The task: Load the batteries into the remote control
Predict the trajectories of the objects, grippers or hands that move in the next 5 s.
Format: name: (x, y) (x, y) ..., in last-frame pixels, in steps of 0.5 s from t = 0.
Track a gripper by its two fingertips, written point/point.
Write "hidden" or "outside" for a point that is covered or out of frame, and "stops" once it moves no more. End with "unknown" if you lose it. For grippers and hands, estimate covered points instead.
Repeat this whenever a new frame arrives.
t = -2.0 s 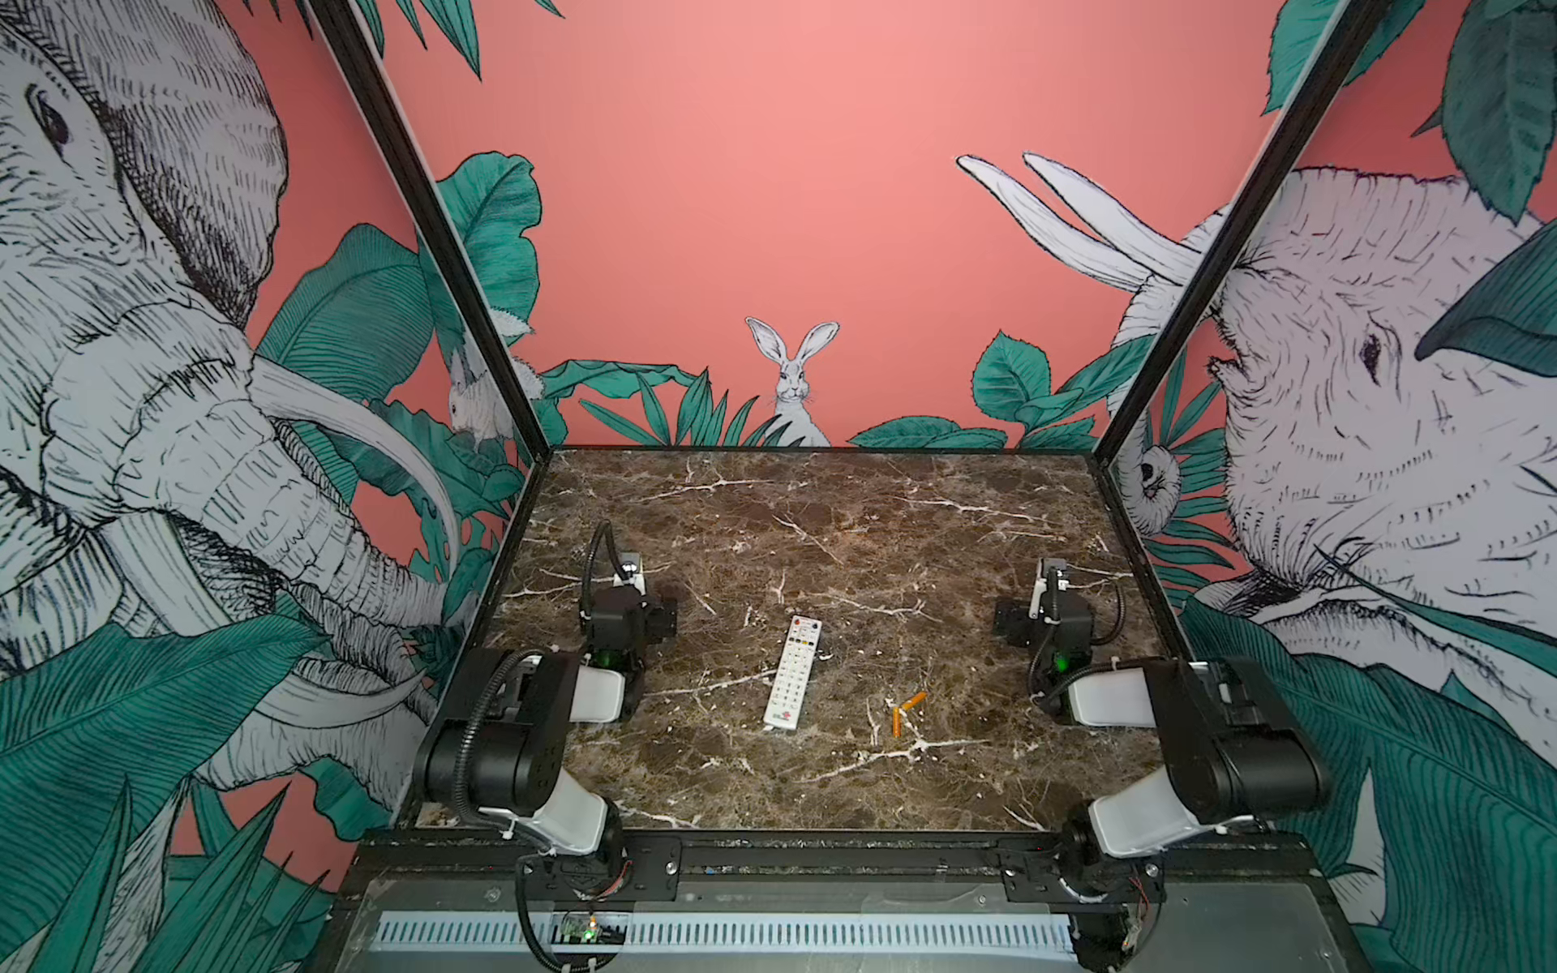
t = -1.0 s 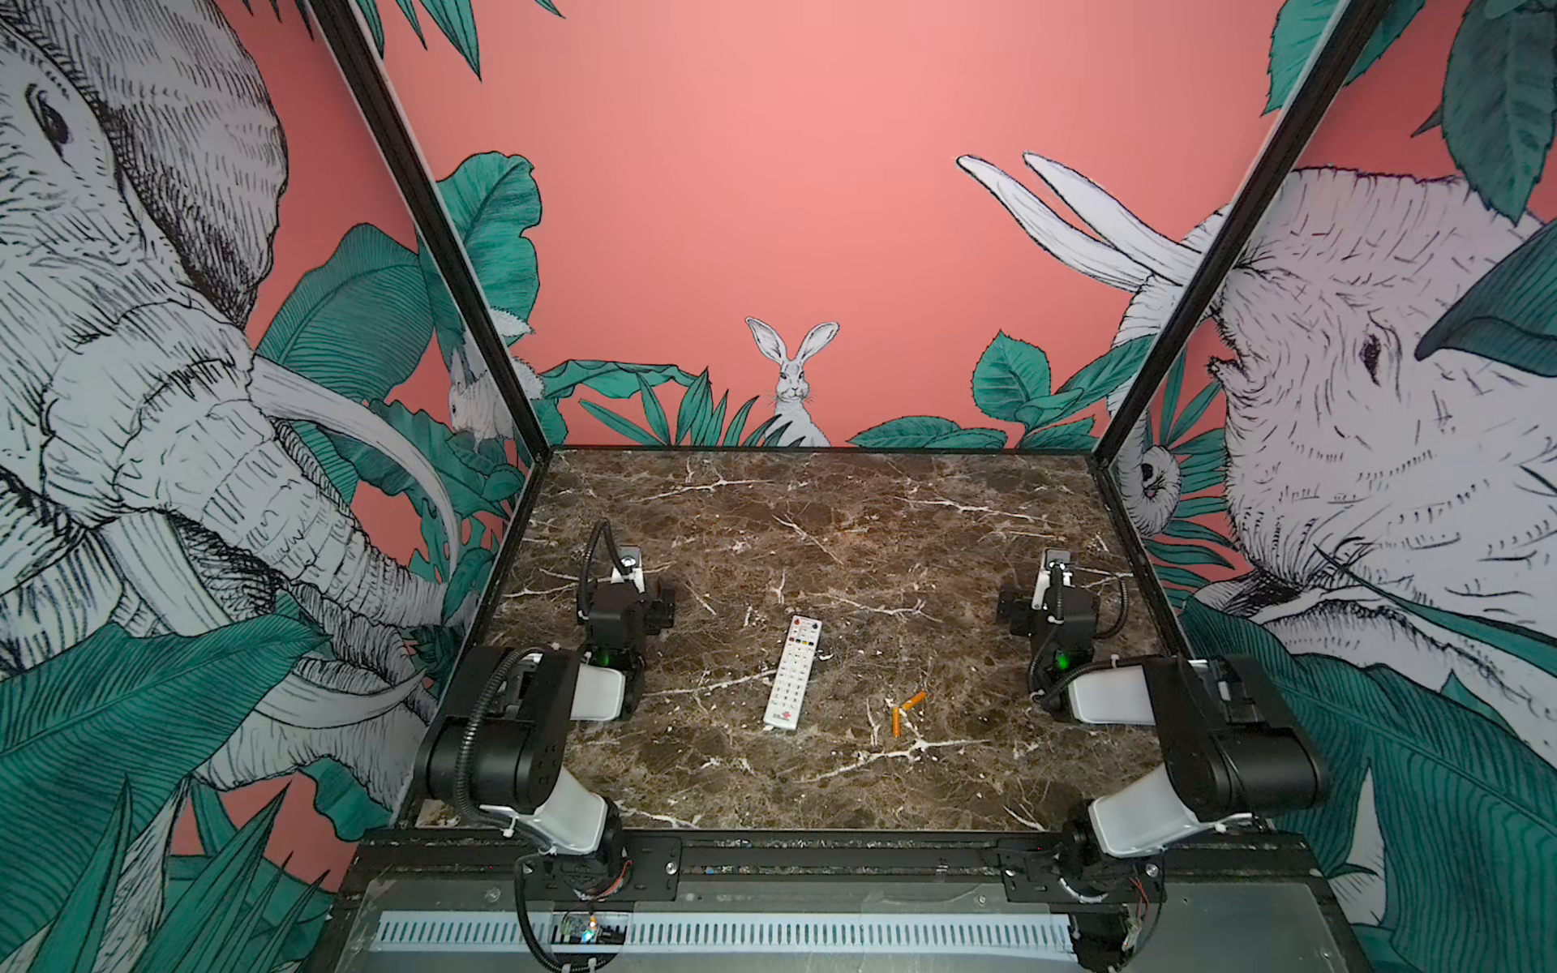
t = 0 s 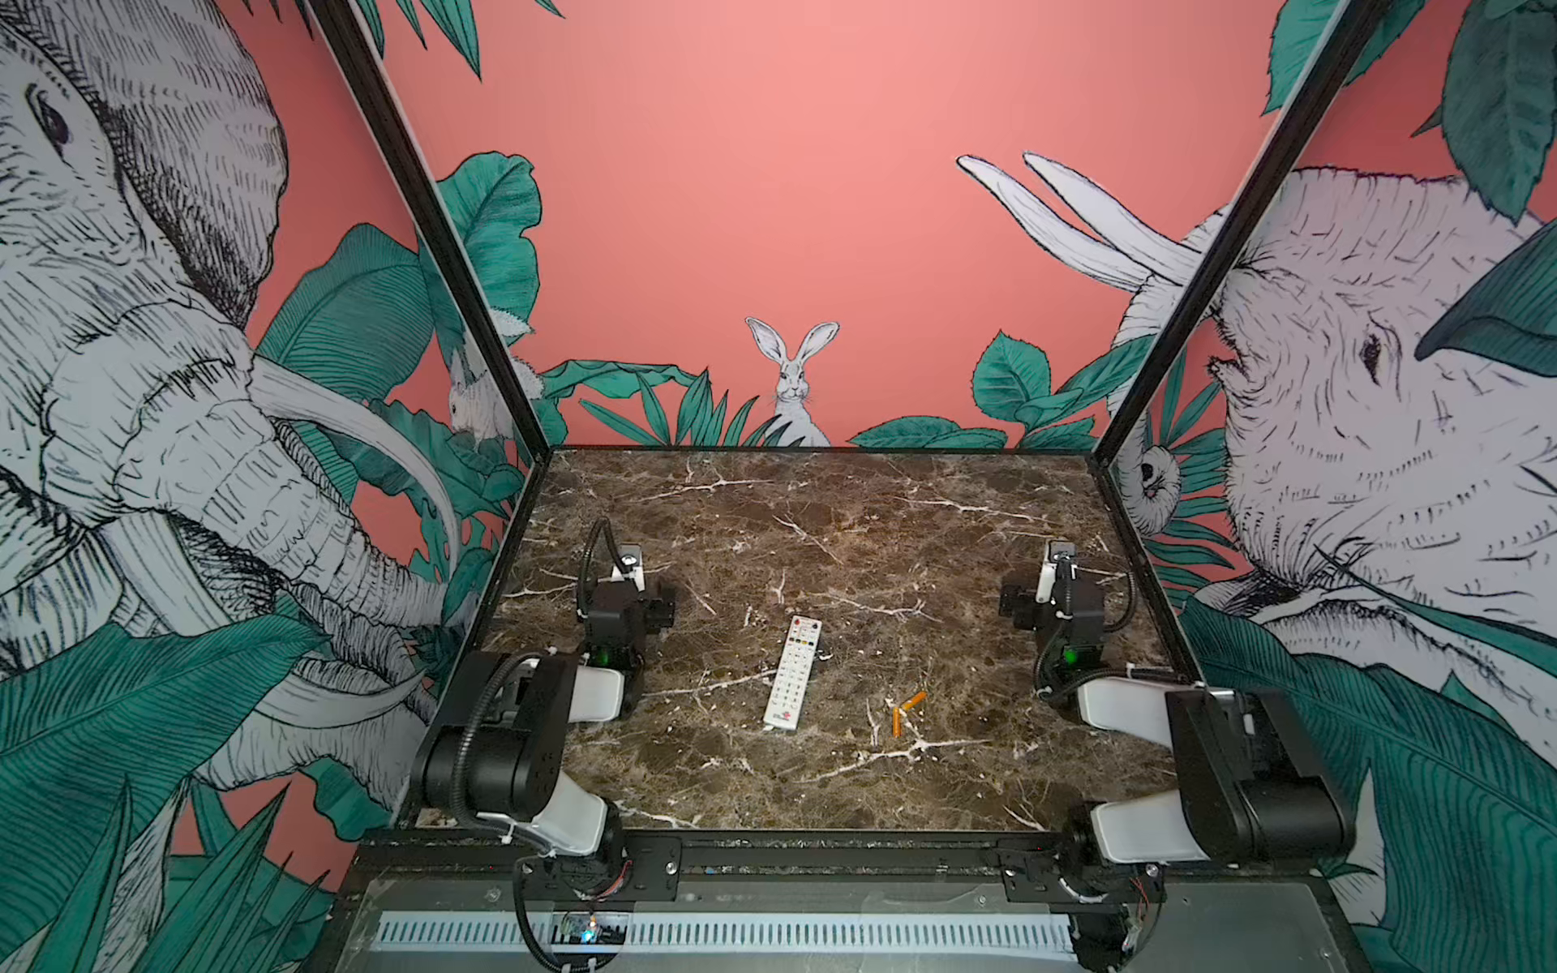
white remote control: (793, 671) (793, 671) (793, 671) (793, 671) (793, 671) (793, 671) (793, 671) (792, 663) (797, 623) (827, 598) (842, 591)
left gripper: (674, 603)/(674, 620) (674, 560)/(672, 586) (783, 579)/(776, 613) (842, 618)/(827, 652) (847, 623)/(834, 657) (842, 625)/(832, 657) (836, 628)/(827, 654) (833, 621)/(825, 643) (824, 576)/(817, 598) (853, 551)/(843, 565) (866, 545)/(856, 555)
right gripper: (1002, 594)/(1002, 613) (993, 562)/(996, 588) (939, 598)/(944, 628) (917, 615)/(927, 649) (912, 625)/(925, 659) (910, 625)/(922, 659) (908, 624)/(921, 658) (913, 616)/(920, 648) (917, 593)/(897, 619) (879, 582)/(879, 620) (866, 601)/(849, 640)

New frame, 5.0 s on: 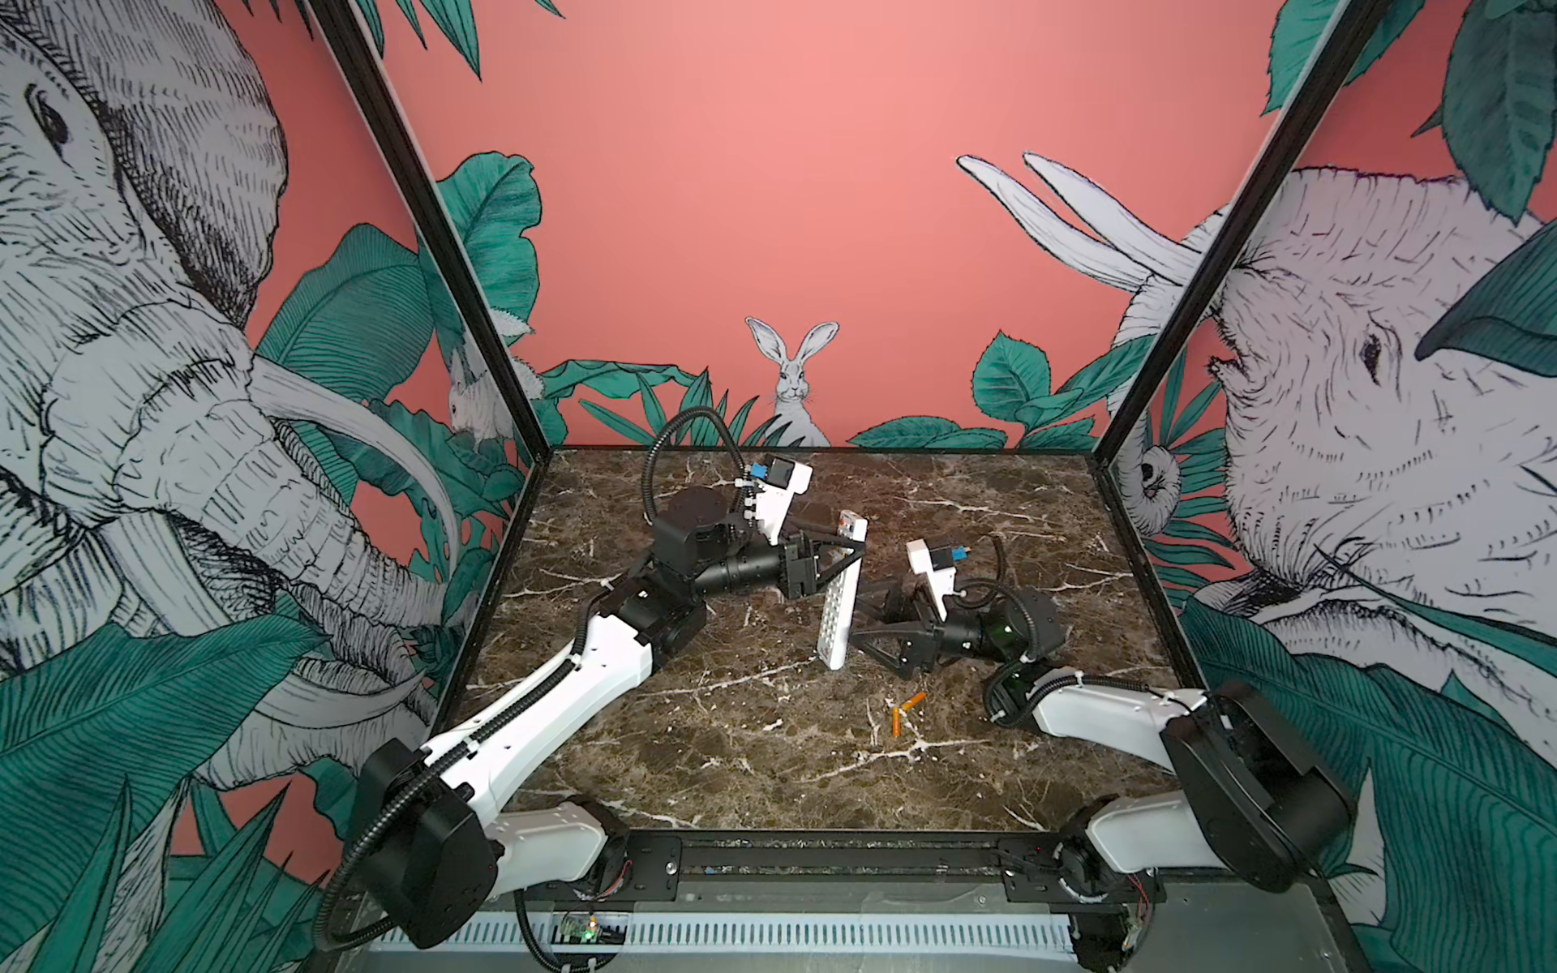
white remote control: (842, 591) (847, 588) (848, 586) (844, 581) (842, 571) (841, 577) (836, 577) (831, 586) (814, 609) (817, 631) (817, 632)
white battery cover: hidden hidden hidden (836, 626) (843, 611) (846, 613) (841, 614) (836, 625) (816, 650) (817, 675) (820, 676)
left gripper: (866, 545)/(856, 555) (868, 542)/(861, 552) (869, 541)/(862, 553) (870, 548)/(861, 566) (859, 552)/(849, 575) (858, 548)/(846, 577) (855, 543)/(842, 568) (848, 551)/(839, 567) (833, 570)/(826, 580) (839, 594)/(832, 602) (839, 596)/(832, 603)
right gripper: (866, 601)/(849, 640) (850, 621)/(835, 645) (841, 632)/(829, 644) (837, 629)/(827, 639) (838, 616)/(828, 626) (840, 618)/(831, 631) (835, 621)/(824, 635) (842, 627)/(823, 656) (853, 639)/(838, 711) (827, 644)/(819, 724) (818, 645)/(813, 723)

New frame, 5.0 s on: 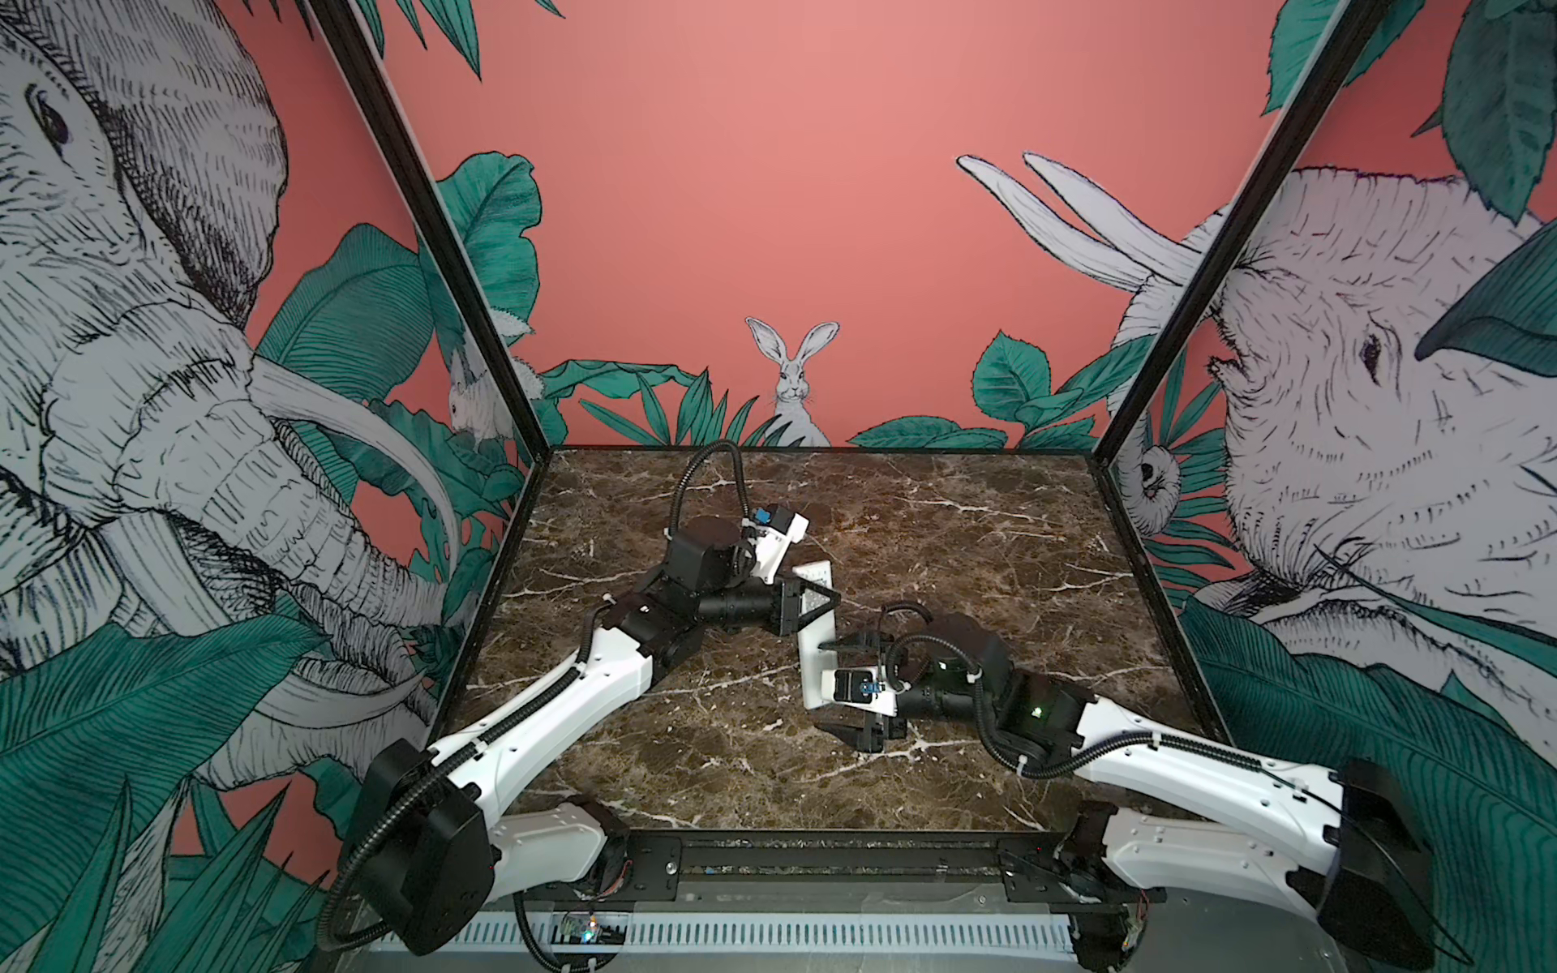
right gripper: (817, 645)/(813, 722) (819, 643)/(813, 722) (820, 642)/(813, 722) (820, 640)/(812, 720) (815, 640)/(810, 720) (810, 648)/(810, 713) (810, 663)/(810, 711) (815, 680)/(815, 725) (815, 658)/(813, 720) (810, 651)/(810, 718) (805, 647)/(805, 715)

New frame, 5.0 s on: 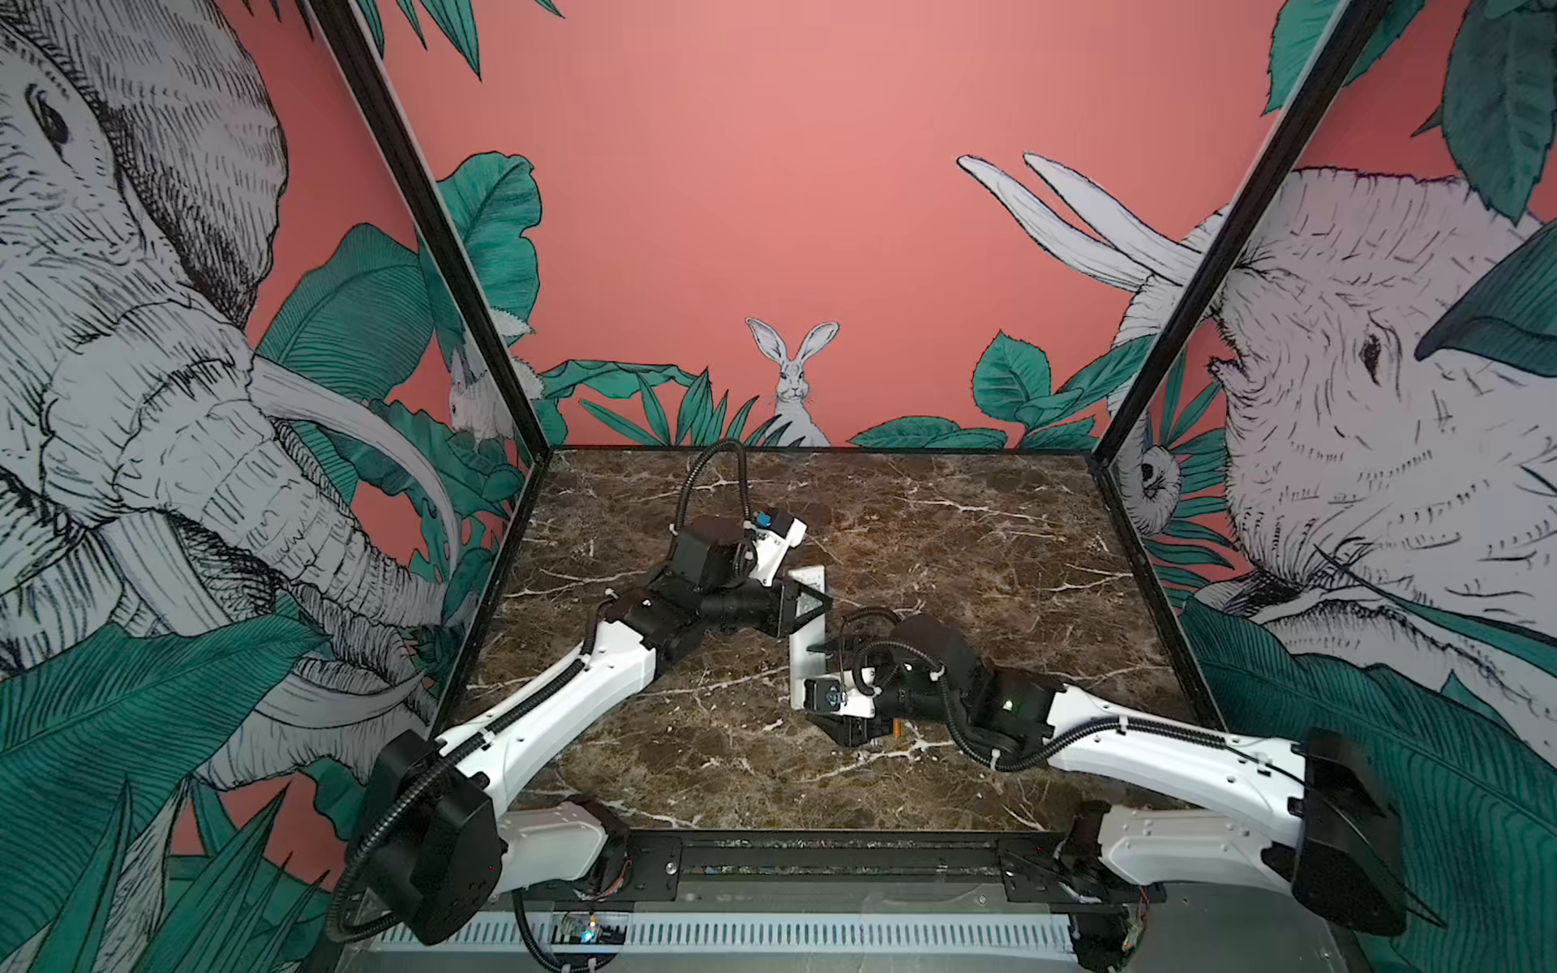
right gripper: (805, 647)/(805, 715) (803, 659)/(806, 721) (805, 682)/(810, 739) (808, 663)/(810, 725) (806, 654)/(808, 719) stops

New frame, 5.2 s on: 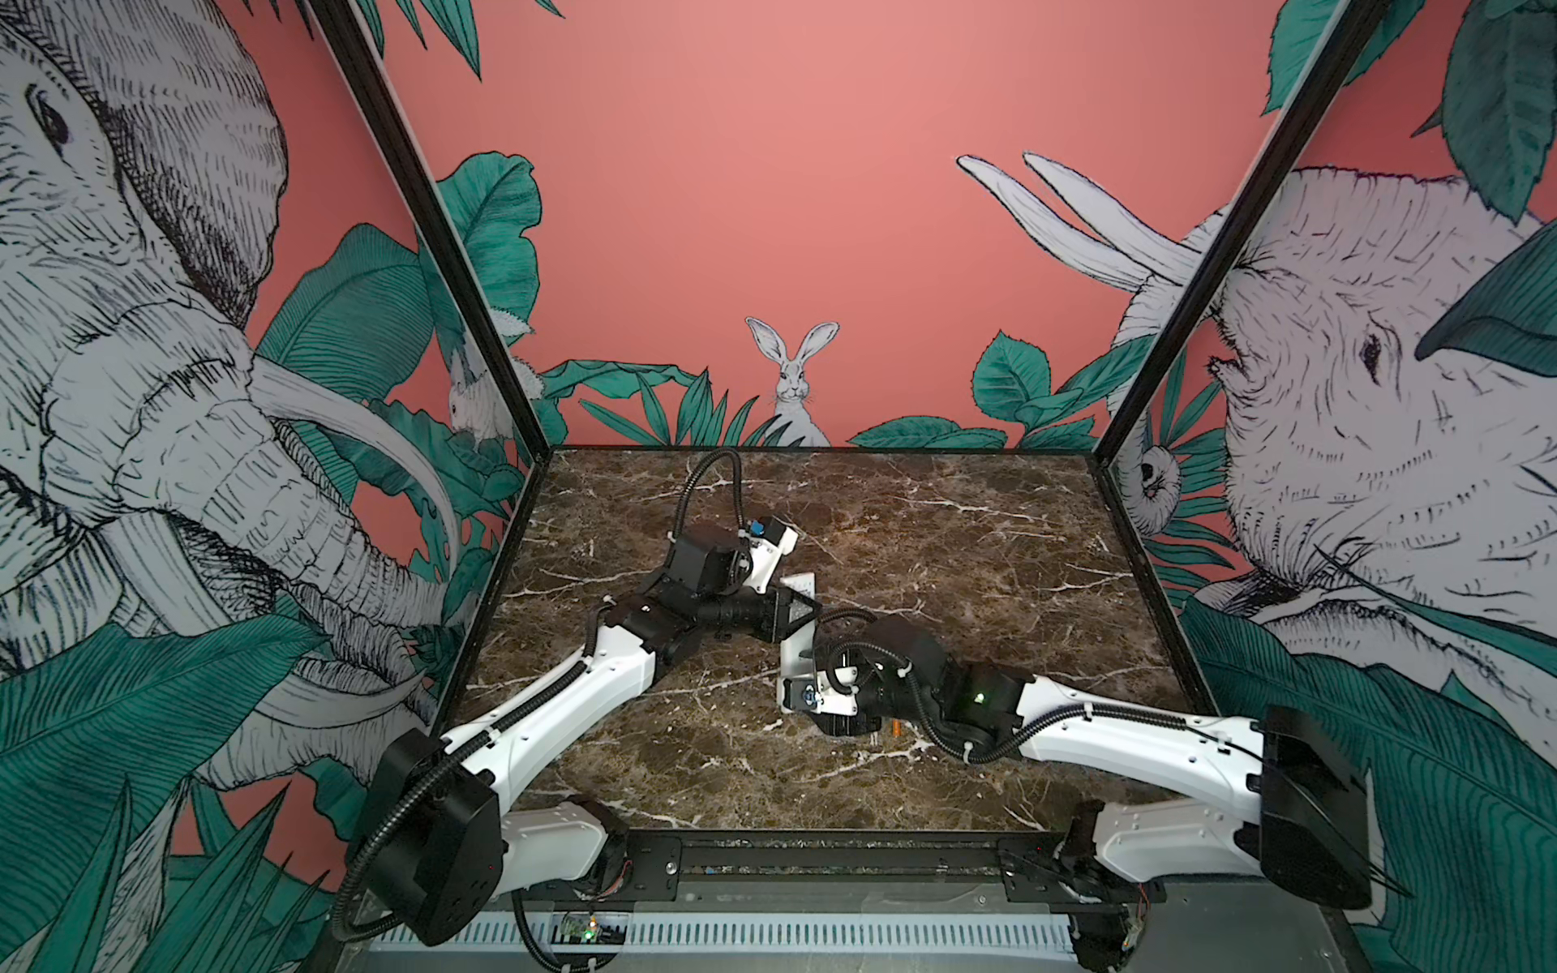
right gripper: (798, 652)/(798, 708) (797, 665)/(798, 712) (796, 674)/(799, 717) (798, 679)/(801, 720) (801, 680)/(803, 721) (803, 681)/(805, 723) (805, 679)/(806, 725) (807, 677)/(807, 727) (812, 679)/(808, 719) (846, 656)/(846, 681) (833, 645)/(842, 662)

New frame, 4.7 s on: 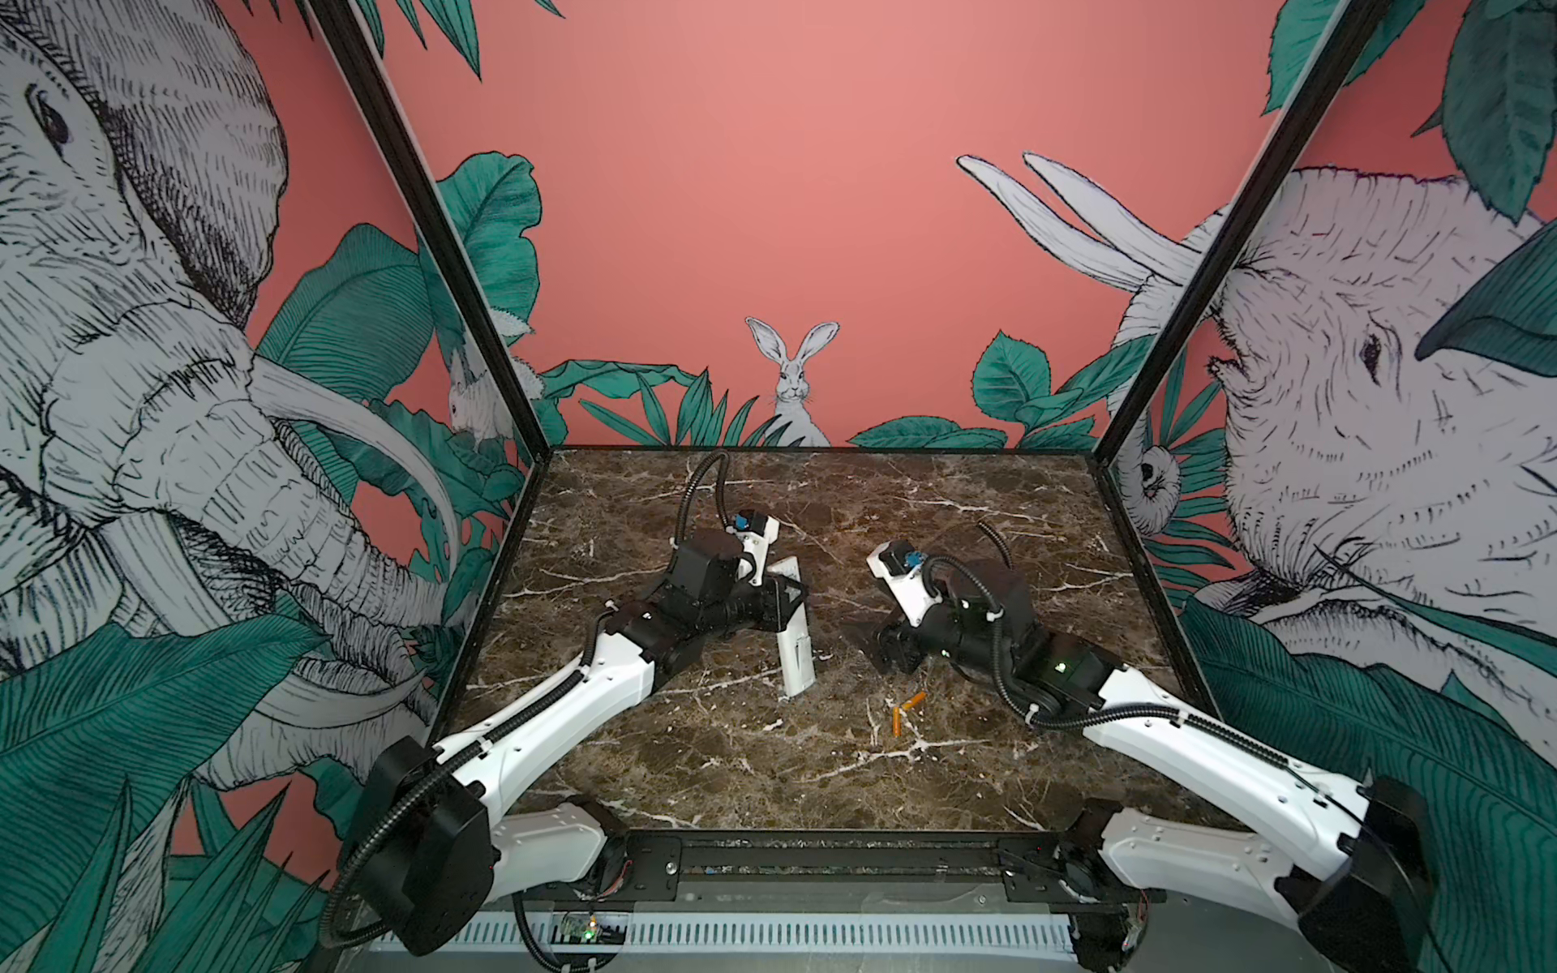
white battery cover: (798, 669) (798, 661) (798, 659) (798, 659) (798, 659) (798, 659) (798, 659) (799, 658) (800, 654) (843, 643) (888, 637)
right gripper: (866, 640)/(871, 659) (811, 648)/(822, 663) (791, 642)/(803, 656) (788, 637)/(798, 652) (788, 635)/(798, 650) (788, 635)/(798, 648) (790, 635)/(798, 647) (791, 635)/(798, 646) (793, 632)/(800, 645) (830, 628)/(838, 640) (871, 620)/(881, 632)

